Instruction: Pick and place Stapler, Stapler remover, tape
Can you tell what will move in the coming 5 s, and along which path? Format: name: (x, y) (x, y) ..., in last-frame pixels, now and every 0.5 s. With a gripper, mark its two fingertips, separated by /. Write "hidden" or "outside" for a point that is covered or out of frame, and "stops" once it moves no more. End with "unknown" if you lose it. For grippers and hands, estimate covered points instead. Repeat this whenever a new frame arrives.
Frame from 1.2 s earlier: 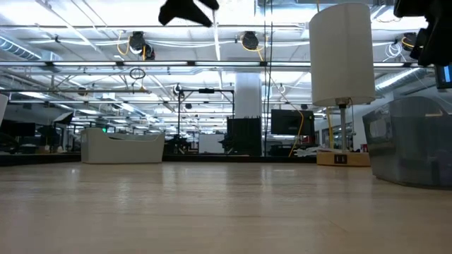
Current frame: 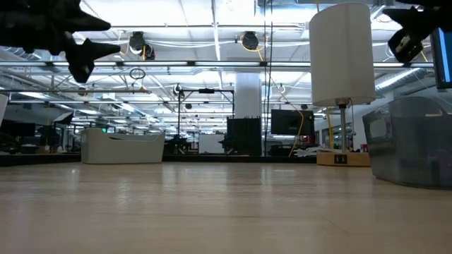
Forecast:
robot's left gripper: (122, 47)/(114, 27) (113, 79)/(105, 64) (119, 56)/(110, 42) (125, 67)/(119, 56) (126, 69)/(121, 59) stops
robot's right gripper: (394, 0)/(385, 12) (390, 40)/(383, 50) (389, 37)/(384, 45) (380, 70)/(376, 77) (374, 77)/(371, 83) (373, 65)/(366, 72) (365, 50)/(359, 58) (365, 42)/(359, 50) stops

